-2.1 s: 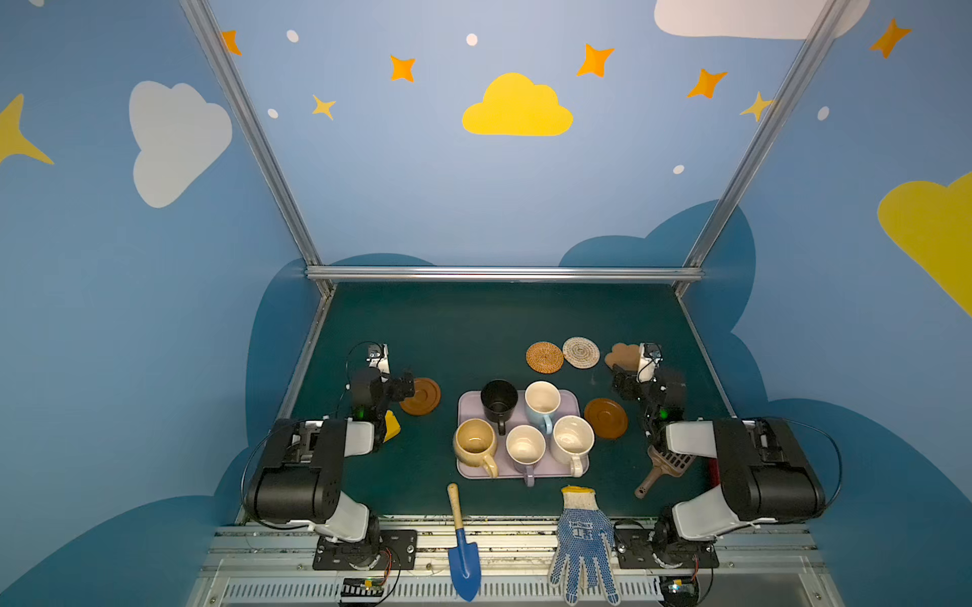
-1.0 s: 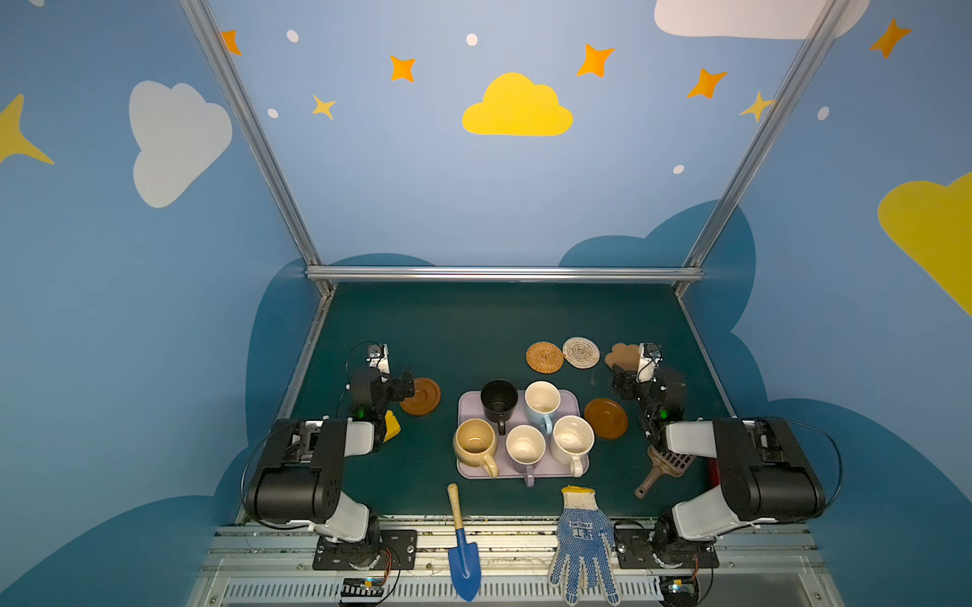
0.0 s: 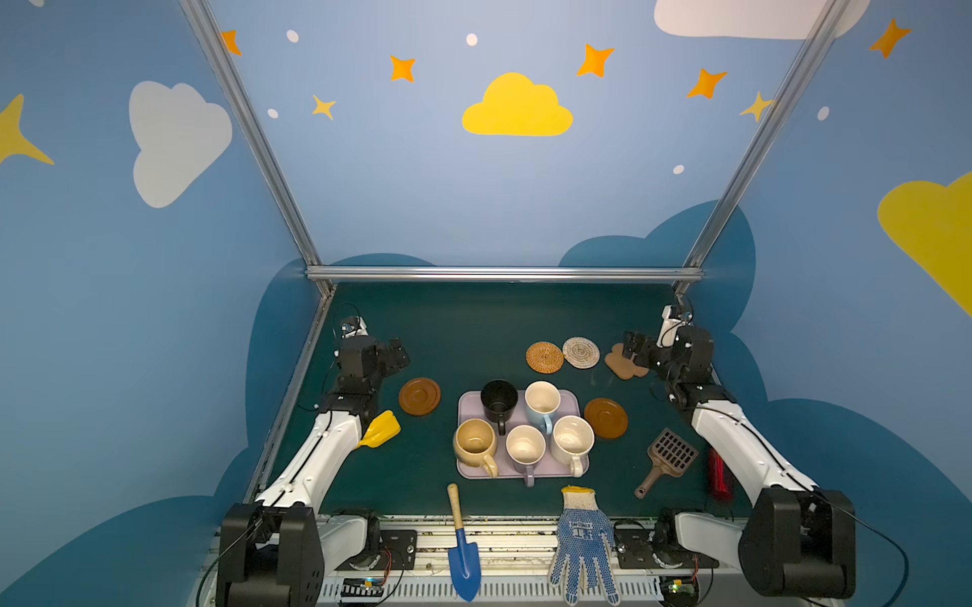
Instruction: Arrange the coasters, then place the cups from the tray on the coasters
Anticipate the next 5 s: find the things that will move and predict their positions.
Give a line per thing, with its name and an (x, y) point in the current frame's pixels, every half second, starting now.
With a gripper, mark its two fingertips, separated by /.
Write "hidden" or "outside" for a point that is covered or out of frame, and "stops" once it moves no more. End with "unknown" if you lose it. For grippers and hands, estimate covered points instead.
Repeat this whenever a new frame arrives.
brown round wooden coaster: (419, 396) (419, 396) (419, 396) (419, 396) (419, 396) (424, 390) (438, 376) (448, 364) stops
robot's left gripper: (362, 354)/(398, 340) (405, 380)/(436, 368) (425, 392)/(447, 386) (423, 394)/(443, 393) (426, 395)/(443, 394) (432, 388)/(447, 386) (446, 371)/(460, 369) (455, 358)/(467, 356) stops
robot's right gripper: (626, 333)/(659, 340) (601, 324)/(629, 330) (581, 337)/(606, 340) (581, 339)/(606, 342) (581, 339)/(605, 342) (577, 342)/(600, 345) (571, 344)/(594, 347) (561, 342)/(585, 344) (529, 344)/(551, 343) (513, 345)/(535, 343) (514, 345)/(537, 343)

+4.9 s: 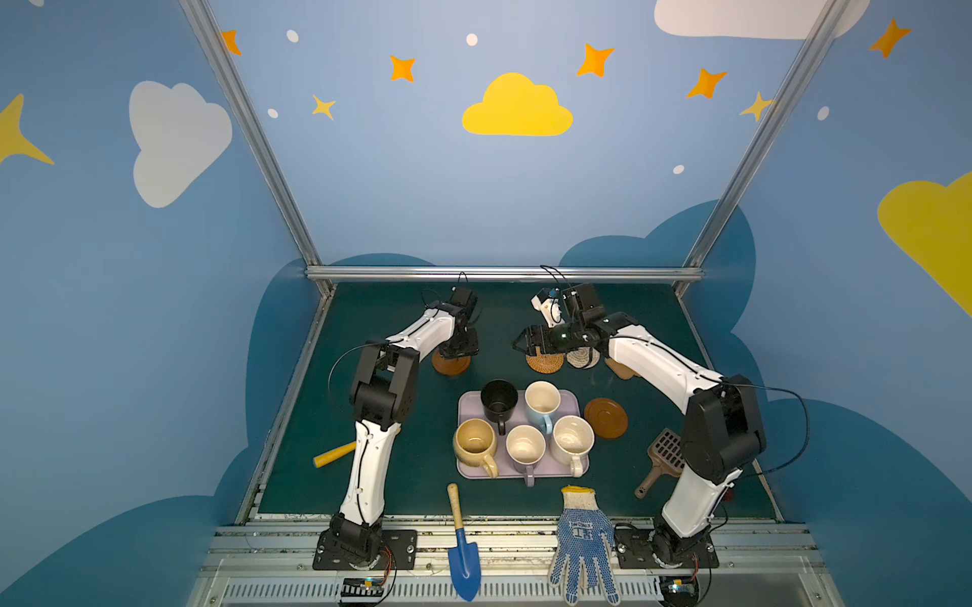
tan woven round coaster: (544, 357) (544, 357) (544, 357) (544, 357) (544, 357) (544, 357) (544, 357) (542, 356) (532, 354) (515, 350) (511, 349)
robot's left gripper: (456, 355)/(471, 353) (457, 353)/(472, 351) (454, 352)/(477, 348) (472, 318)/(504, 314) (505, 338)/(533, 345) (520, 340)/(543, 348) (523, 347)/(542, 356) (520, 348)/(538, 356) (505, 349)/(524, 354) (480, 350)/(501, 354) (492, 332)/(516, 337)
robot's right gripper: (514, 345)/(537, 343) (516, 347)/(539, 345) (520, 344)/(545, 342) (547, 336)/(574, 337) (566, 347)/(592, 353) (572, 349)/(598, 354) (569, 356)/(591, 361) (550, 360)/(565, 365) (540, 357)/(549, 360) (520, 357)/(527, 359) (549, 341)/(559, 343)

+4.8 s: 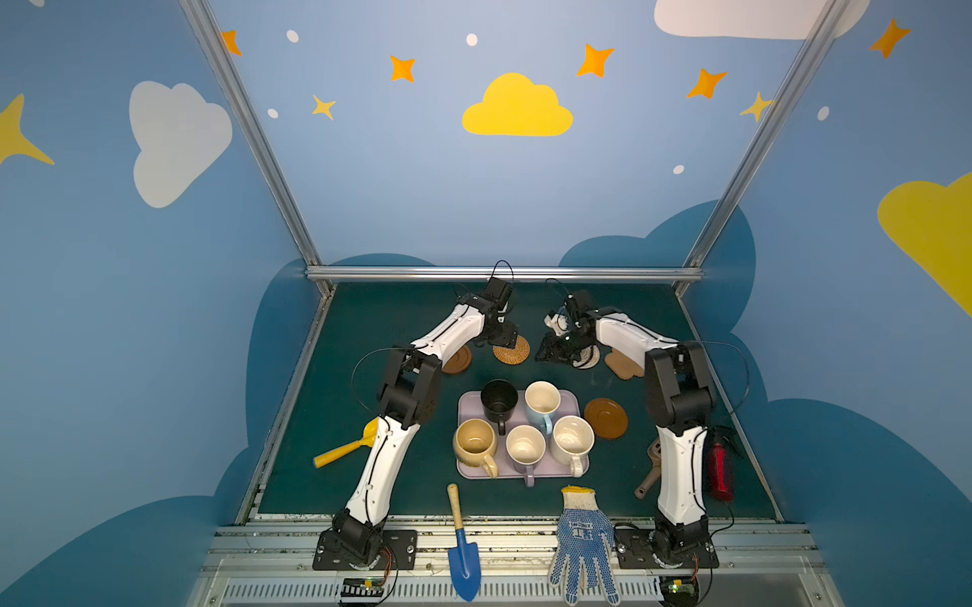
robot's left gripper: (485, 337)/(511, 341) (496, 338)/(516, 344) (493, 344)/(506, 349) (484, 352)/(497, 356) (477, 347)/(492, 351) (477, 347)/(500, 351) (477, 332)/(503, 336) (498, 314)/(529, 314) (498, 334)/(526, 331) (491, 339)/(519, 333) (481, 343)/(509, 334)
robot's right gripper: (536, 358)/(545, 360) (554, 336)/(567, 339) (557, 334)/(581, 339) (559, 336)/(584, 340) (560, 336)/(584, 340) (561, 335)/(586, 340) (566, 337)/(591, 342) (579, 329)/(608, 335) (581, 341)/(606, 346) (583, 348)/(600, 352) (582, 351)/(593, 352)

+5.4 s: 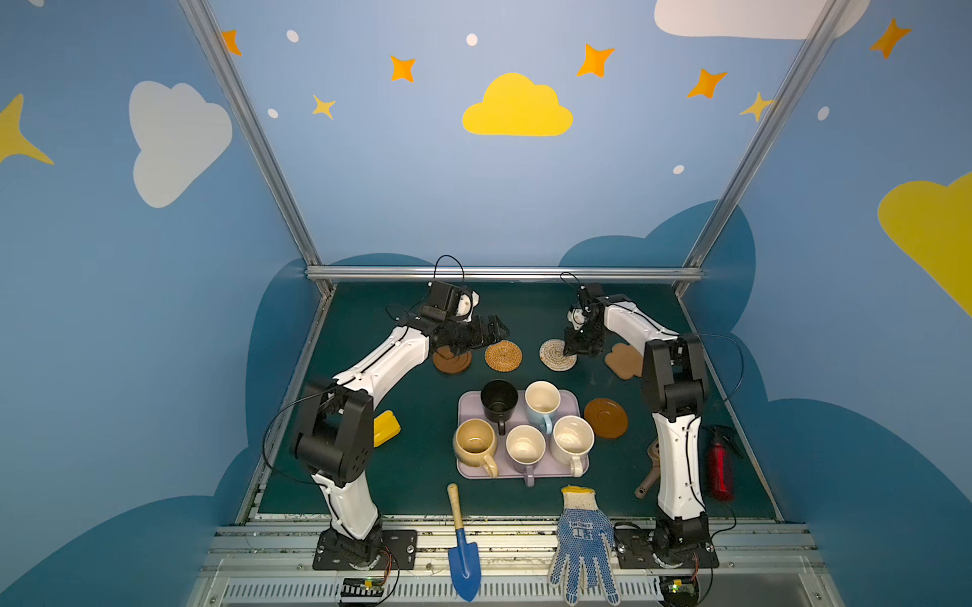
brown round wooden coaster: (604, 417) (604, 417) (604, 417) (604, 417) (604, 417) (604, 417) (604, 417) (604, 417) (604, 414) (600, 396) (596, 378)
robot's left gripper: (479, 341)/(508, 333) (478, 344)/(506, 334) (476, 343)/(504, 333) (474, 344)/(504, 337) (487, 330)/(521, 332) (506, 334)/(539, 344) (505, 336)/(539, 347) (500, 356)/(533, 365) (499, 360)/(532, 368) (491, 354)/(525, 360) (488, 348)/(521, 353)
robot's right gripper: (564, 354)/(575, 354) (557, 356)/(568, 356) (555, 356)/(566, 357) (553, 351)/(572, 352) (580, 341)/(608, 343) (607, 356)/(640, 366) (608, 354)/(638, 367) (607, 413)/(633, 423) (611, 425)/(631, 432) (609, 409)/(623, 415) (604, 380)/(617, 385)

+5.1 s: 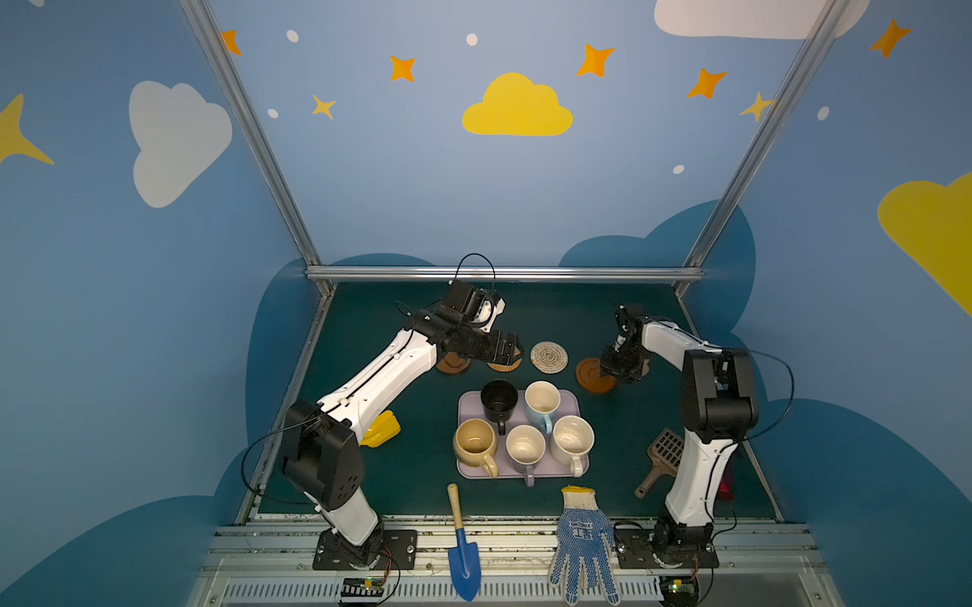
robot's left gripper: (488, 348)/(521, 353) (489, 349)/(521, 354) (489, 348)/(521, 352) (490, 346)/(523, 350) (491, 345)/(524, 349) (492, 343)/(524, 347) (492, 344)/(524, 347) (490, 345)/(523, 348) (477, 345)/(511, 346) (465, 362)/(498, 360) (470, 388)/(504, 387)
robot's right gripper: (603, 376)/(615, 381) (600, 363)/(613, 368) (596, 358)/(614, 365) (598, 358)/(618, 365) (622, 351)/(637, 357) (621, 358)/(637, 362) (620, 364)/(636, 367) (618, 363)/(636, 366) (619, 341)/(650, 349) (614, 324)/(643, 334) (555, 358)/(583, 356)

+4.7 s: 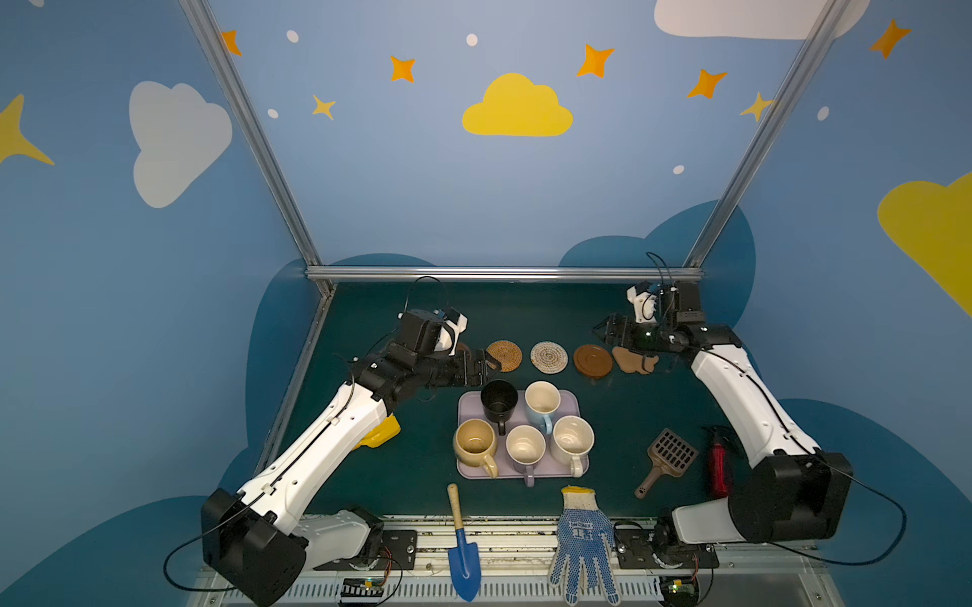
black mug: (498, 402) (498, 402) (498, 402) (498, 402) (498, 402) (498, 402) (495, 394) (492, 386) (486, 375) (473, 356) (460, 336)
robot's left gripper: (466, 369)/(499, 367) (477, 397)/(505, 397) (491, 416)/(512, 417) (493, 418)/(508, 420) (494, 418)/(506, 420) (498, 417)/(503, 418) (497, 416)/(501, 417) (492, 409)/(497, 409) (483, 393)/(488, 393) (468, 363)/(473, 363) (457, 347)/(462, 347)
robot's right gripper: (593, 331)/(619, 338) (555, 366)/(584, 363) (548, 376)/(575, 375) (546, 379)/(573, 379) (541, 384)/(564, 384) (543, 386)/(567, 386) (545, 385)/(570, 384) (546, 382)/(570, 380) (532, 383)/(555, 377) (511, 365)/(536, 355) (493, 343)/(519, 334)

